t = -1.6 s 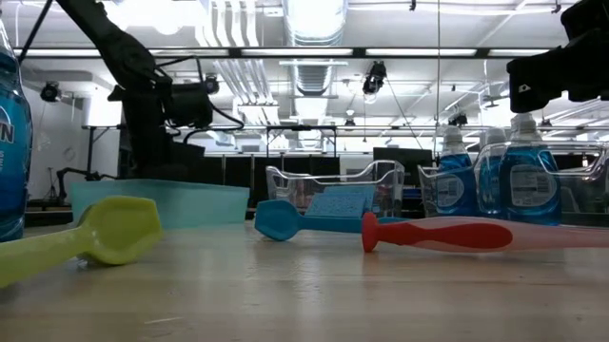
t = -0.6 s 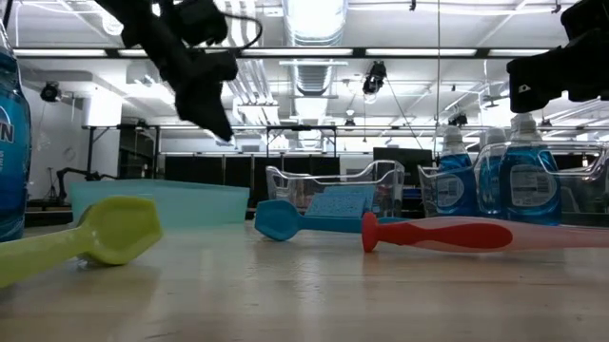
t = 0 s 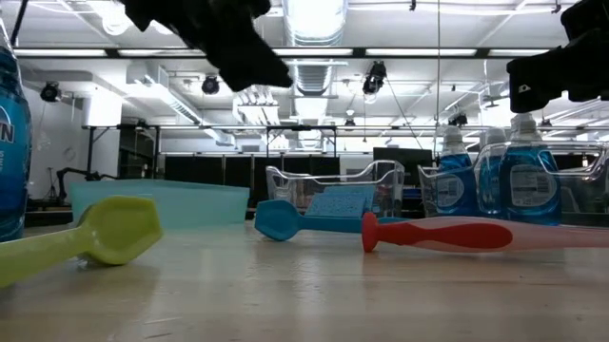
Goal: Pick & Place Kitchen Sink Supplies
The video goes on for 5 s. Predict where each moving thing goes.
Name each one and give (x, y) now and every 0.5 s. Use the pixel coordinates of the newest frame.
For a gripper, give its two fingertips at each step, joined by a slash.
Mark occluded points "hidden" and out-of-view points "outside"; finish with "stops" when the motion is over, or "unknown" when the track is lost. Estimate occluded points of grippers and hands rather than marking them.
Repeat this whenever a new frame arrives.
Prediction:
blue dish brush: (333, 223) (333, 223) (333, 223) (333, 223) (335, 220) (337, 189) (299, 113) (222, 93) (182, 106) (164, 156) hidden
robot's left gripper: (290, 66)/(287, 56) (336, 99)/(336, 89) (361, 171)/(363, 167) (358, 215)/(359, 211) (360, 209)/(360, 209) (362, 170)/(362, 170) (301, 100)/(302, 99) (218, 84)/(219, 85) (178, 98)/(179, 100) (165, 162)/(166, 164) (172, 184)/(173, 186)

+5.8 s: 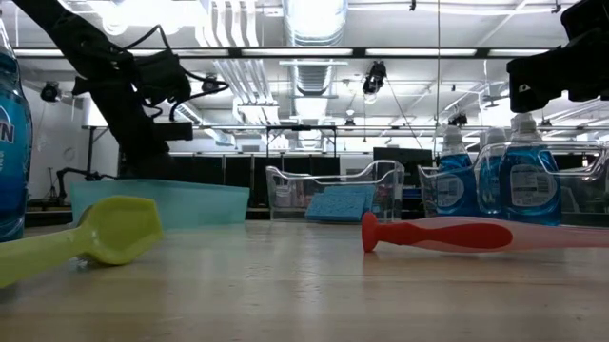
green dish brush: (71, 244) (71, 244) (71, 244) (71, 244) (71, 244) (71, 244) (71, 244) (71, 244) (71, 244) (71, 244) (105, 218)
robot's left gripper: (174, 194)/(175, 195) (183, 176)/(184, 177) (220, 135)/(220, 134) (232, 86)/(229, 82) (230, 27)/(208, 12) outside outside outside (185, 78)/(126, 82) (116, 110)/(38, 118) (48, 228)/outside

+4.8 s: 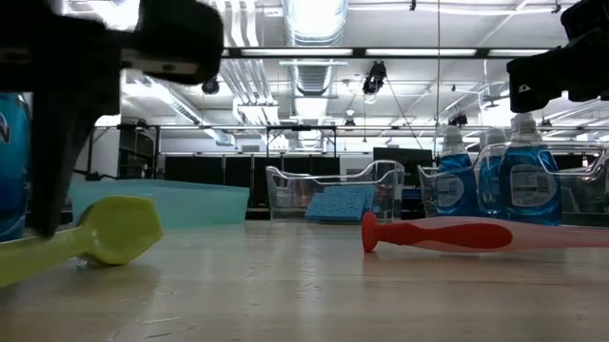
green dish brush: (71, 244) (156, 178) (240, 112) (277, 77) (244, 88) (212, 99) (190, 117) (184, 145) (179, 173) hidden hidden
robot's left gripper: (59, 178)/outside (53, 229)/outside (176, 149)/(168, 152) (271, 32)/(269, 34) (234, 43)/(233, 45) (190, 74)/(190, 75) (191, 123)/(191, 123) (182, 149)/(183, 150) (185, 176)/(186, 176) (165, 211)/(166, 211) (169, 210)/(171, 211)

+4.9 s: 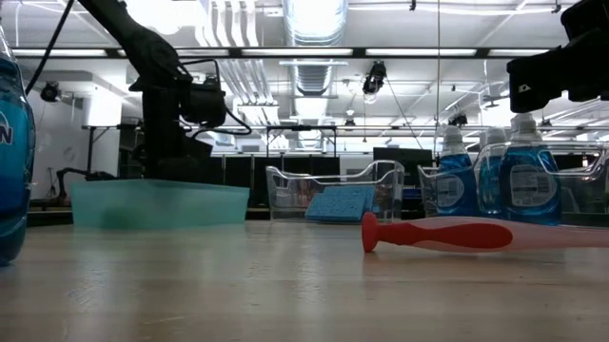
red bottle brush: (514, 235) (514, 235) (514, 235) (514, 235) (514, 235) (514, 235) (514, 235) (514, 235) (501, 219) (439, 141) (376, 63)
robot's left gripper: (169, 210)/(171, 211) (167, 190)/(170, 193) (239, 109)/(242, 101) outside (360, 28)/(358, 12) (442, 64)/(443, 53) (481, 149)/(485, 147) (483, 192)/(488, 193) (470, 194)/(471, 195) (396, 90)/(393, 86) (300, 32)/(296, 29)

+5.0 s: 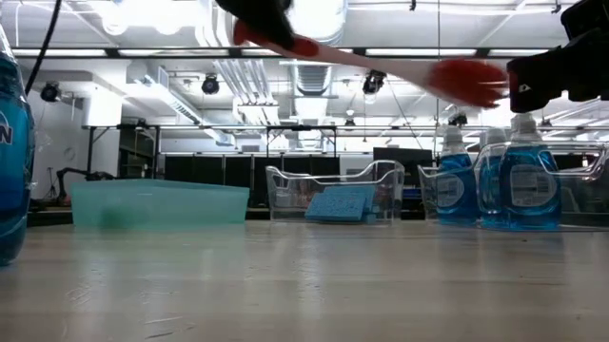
red bottle brush: (376, 63) (256, 51) (190, 83) (177, 138) (169, 170) (167, 181) (167, 187) (167, 190) (166, 191) (165, 196) (164, 199)
robot's left gripper: (300, 32)/(296, 29) (214, 25)/(214, 27) (158, 68)/(162, 70) (148, 130)/(153, 132) (142, 165)/(147, 167) (139, 173)/(145, 175) (137, 178)/(142, 181) (137, 178)/(142, 180) (136, 176)/(143, 180) (139, 168)/(149, 173) (168, 137)/(175, 138)

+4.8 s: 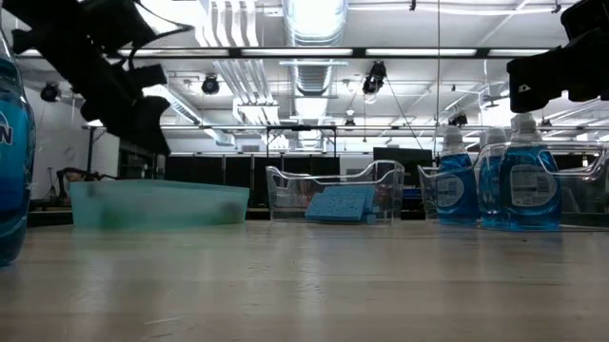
robot's left gripper: (157, 146)/(167, 149) (183, 120)/(184, 119) (184, 85)/(184, 85) (155, 41)/(155, 41) (104, 54)/(104, 54) outside outside outside outside outside outside

